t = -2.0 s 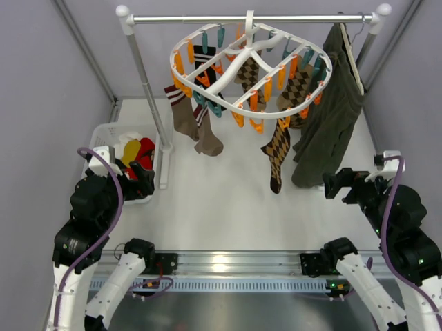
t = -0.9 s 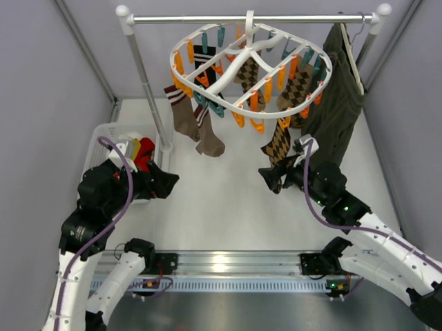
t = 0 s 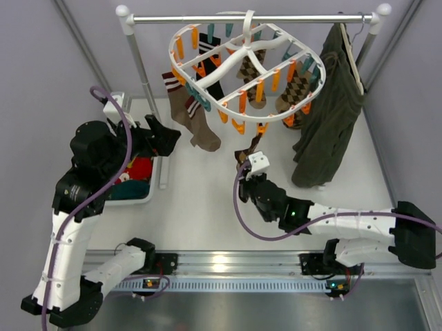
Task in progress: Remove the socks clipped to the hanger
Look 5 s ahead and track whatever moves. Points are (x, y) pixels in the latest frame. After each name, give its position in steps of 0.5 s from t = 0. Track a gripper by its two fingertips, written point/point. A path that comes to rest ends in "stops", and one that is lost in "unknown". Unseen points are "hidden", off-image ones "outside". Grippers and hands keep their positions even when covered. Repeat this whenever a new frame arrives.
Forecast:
orange and black argyle sock: (247, 164) (223, 160) (220, 159) (219, 159) (219, 169) (219, 194) (184, 182) (141, 168) (130, 167) stops
brown sock with striped cuff: (202, 126) (199, 100) (202, 90) (201, 88) (204, 89) (204, 89) (205, 93) (205, 93) (204, 93) (202, 94) (199, 96)
brown sock with striped cuff: (179, 102) (189, 95) (187, 105) (186, 103) (189, 103) (189, 105) (192, 111) (194, 107) (194, 109) (194, 112) (196, 115)
black sock with white stripes: (211, 68) (242, 71) (245, 74) (247, 71) (248, 71) (249, 72) (245, 77) (243, 72) (241, 72) (239, 73) (238, 74)
tan and brown argyle sock: (252, 74) (286, 85) (285, 93) (287, 90) (289, 90) (292, 90) (285, 97) (285, 93) (283, 91) stops
tan and brown argyle sock: (294, 96) (297, 114) (292, 133) (292, 129) (293, 128) (294, 128) (292, 129) (294, 127) stops
robot's left gripper: (154, 131)/(179, 131) (187, 113)/(216, 122) (199, 111)/(226, 119) (205, 110)/(224, 116) (210, 112)/(219, 114) (202, 113)/(225, 118) (132, 126)/(167, 122) (81, 148)/(113, 132) (82, 149)/(114, 136) (151, 146)/(180, 152) (175, 131)/(201, 134)
robot's right gripper: (239, 170)/(240, 169) (219, 163)/(220, 163) (216, 164)/(217, 163) (215, 165)/(216, 164) (214, 168)/(215, 168) (216, 189)/(217, 189) (181, 176)/(182, 176) (117, 159)/(118, 156) (139, 167)/(155, 147) (195, 203)/(209, 181) (241, 202)/(258, 181)

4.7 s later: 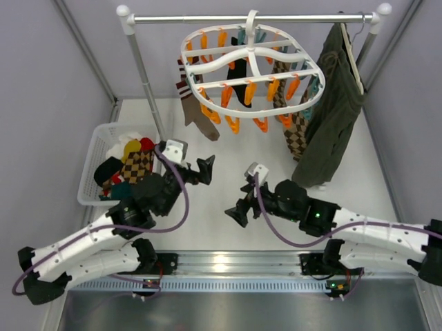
white oval clip hanger: (252, 70) (253, 71) (253, 71) (252, 71) (252, 72) (255, 71) (258, 67) (260, 66) stops
brown sock with striped cuff: (200, 95) (199, 97) (196, 98) (195, 106) (200, 119) (219, 135) (245, 142) hidden hidden hidden hidden
brown sock with striped cuff: (195, 112) (197, 117) (197, 116) (194, 107) (191, 104) (188, 120) (197, 139) (210, 141) (213, 142) stops
black sock with white stripes: (239, 72) (237, 76) (236, 75) (233, 76) (227, 80) (211, 87) (192, 103) (201, 108) (199, 109) (197, 110) (194, 107)
tan and brown argyle sock: (281, 88) (279, 92) (277, 89) (275, 88) (269, 87) (254, 81) (226, 82) (228, 80) (224, 78) (221, 77) (220, 77)
tan and brown argyle sock: (296, 128) (298, 128) (298, 125) (298, 124) (298, 121) (298, 107) (282, 82) (276, 69) stops
robot's left gripper: (185, 146)/(213, 154) (182, 128)/(205, 134) (186, 118)/(207, 125) (195, 112)/(196, 113) (207, 132)/(207, 132) (226, 143)/(226, 143) (248, 149)/(248, 149) (262, 152)/(262, 152) (267, 153)/(267, 153) stops
robot's right gripper: (225, 210)/(240, 189) (245, 204)/(262, 183) (241, 217)/(254, 192) (240, 218)/(252, 193) (254, 191)/(272, 173) (276, 167)/(297, 155) (267, 138)/(290, 129) (249, 124)/(269, 116) (241, 122)/(259, 114) (244, 118)/(261, 110) (244, 115)/(257, 109)

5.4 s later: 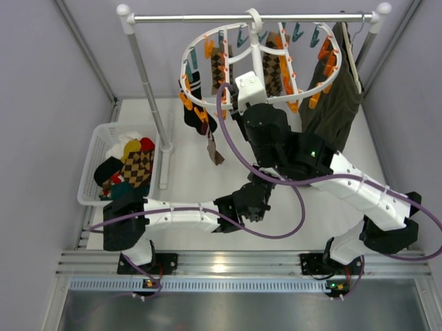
brown sock with striped cuff: hidden hidden (193, 179) (156, 167) (124, 157) (117, 160) stops
brown sock with striped cuff: (213, 142) (216, 144) (222, 147) (218, 144) (211, 141) (196, 140) (211, 142) (213, 147) (216, 144) (230, 145) (243, 146)
black sock with white stripes: (197, 105) (196, 111) (195, 117) (198, 111) (200, 105) (191, 105) (200, 104) (191, 108) (193, 111) (194, 111) (199, 116)
tan and brown argyle sock: (222, 75) (220, 82) (219, 91) (225, 85) (229, 80) (226, 89) (230, 82) (222, 88) stops
tan and brown argyle sock: (275, 66) (269, 67) (263, 68) (270, 71) (278, 73) (281, 86) (280, 76) (275, 76) (271, 73) (270, 72) (268, 68)
robot's left gripper: (269, 154)/(269, 154) (242, 168)/(242, 168) (188, 170)/(188, 170) (128, 153)/(128, 153) (104, 143)/(115, 134) (121, 131)/(141, 116) (190, 136)/(208, 142) (208, 136)/(225, 151) (218, 139)/(223, 142) (241, 147)/(241, 147) (252, 152)/(252, 152)
robot's right gripper: (248, 111)/(253, 108) (250, 113)/(256, 110) (253, 119)/(278, 109) (255, 130)/(289, 117) (269, 136)/(302, 125) (264, 152)/(294, 137) (270, 169)/(293, 146) (259, 178)/(279, 153) (252, 179)/(271, 152) (251, 162)/(272, 138) (245, 126)/(269, 108)

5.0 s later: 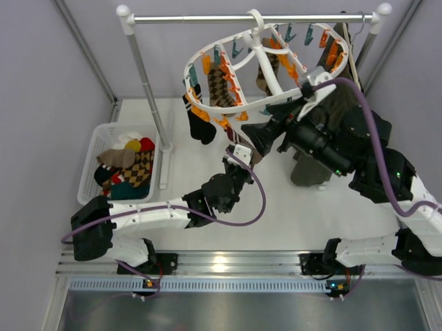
brown sock with striped cuff: (244, 146) (244, 149) (241, 150) (239, 153) (237, 157) (235, 161) (233, 168) (189, 169) (127, 151) (121, 156) (120, 159)
tan and brown argyle sock: (221, 90) (217, 93) (219, 87) (221, 85) (222, 82) (223, 81) (223, 82) (223, 86) (223, 90) (222, 93) (222, 94)
tan and brown argyle sock: (268, 68) (267, 67) (270, 66) (272, 67) (274, 63) (276, 62) (277, 64) (275, 69) (275, 76) stops
robot's left gripper: (252, 152)/(252, 152) (251, 157)/(251, 157) (247, 156)/(247, 156) (250, 157)/(250, 157) (253, 160)/(253, 160) (255, 163)/(255, 163) (246, 172)/(246, 172) (197, 153)/(197, 153) (125, 135)/(125, 135) (103, 140)/(112, 130) (114, 132)/(133, 115)
robot's right gripper: (243, 124)/(267, 107) (220, 125)/(236, 113) (210, 126)/(225, 115) (209, 127)/(225, 115) (209, 123)/(226, 113) (216, 117)/(224, 113) (215, 115)/(222, 112) (209, 120)/(221, 113) (202, 136)/(230, 116) (226, 157)/(248, 132) (255, 168)/(276, 142)

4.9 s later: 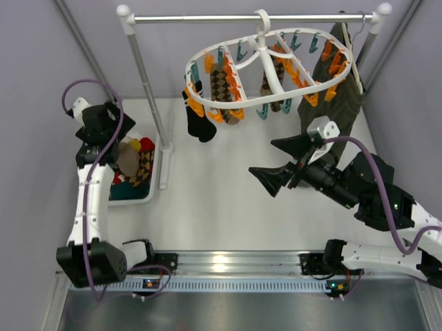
black sock with white stripes: (199, 114) (195, 114) (197, 113) (198, 116) (207, 133) (220, 147) (235, 160) (242, 161) (250, 165) stops
tan and brown argyle sock: (222, 94) (222, 93) (223, 93) (222, 92) (221, 96) (213, 97) (206, 99) (207, 128) (212, 118) (212, 124) (212, 120)
tan and brown argyle sock: (273, 78) (273, 78) (274, 79) (273, 78) (272, 82) (254, 77) (236, 73) (230, 80) (228, 79) (225, 82) (223, 79)
robot's left gripper: (109, 138)/(127, 119) (173, 139)/(193, 140) (184, 131)/(204, 135) (200, 116)/(200, 116) (211, 134)/(211, 134) (219, 152)/(219, 152) (238, 163)/(238, 163) (248, 165)/(248, 165) (258, 167)/(258, 167) stops
robot's right gripper: (251, 167)/(272, 141) (270, 175)/(289, 149) (263, 190)/(278, 158) (257, 195)/(271, 162) (294, 175)/(313, 150) (331, 156)/(352, 140) (303, 145)/(331, 132) (257, 142)/(277, 129) (227, 135)/(244, 124) stops

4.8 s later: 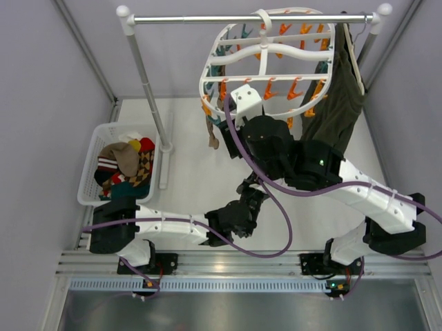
black sock with white stripes: (251, 165) (248, 166) (242, 168) (231, 170) (163, 156) (125, 138) (122, 150) (121, 155) stops
tan and brown argyle sock: (211, 120) (213, 120) (211, 117) (208, 124) (212, 122) (218, 133) (212, 128) (222, 134) (207, 126) (212, 120) (211, 120)
tan and brown argyle sock: (222, 79) (224, 79) (222, 76) (223, 79) (221, 82) (219, 86) (210, 87) (217, 86) (212, 84) (224, 82) (222, 83)
robot's left gripper: (258, 166)/(258, 166) (260, 166)/(260, 166) (251, 167)/(251, 167) (234, 172)/(234, 172) (163, 150)/(163, 150) (113, 132)/(113, 132) (102, 156)/(116, 135) (163, 130)/(182, 125) (203, 136)/(222, 148) (202, 127)/(214, 130) (210, 123)/(210, 123)
robot's right gripper: (227, 133)/(244, 124) (228, 128)/(243, 121) (230, 123)/(237, 121) (228, 124)/(234, 122) (235, 131)/(240, 128) (250, 126)/(256, 124) (251, 128)/(256, 125) (250, 134)/(265, 126) (247, 140)/(271, 127) (243, 146)/(268, 129) (242, 153)/(263, 134)

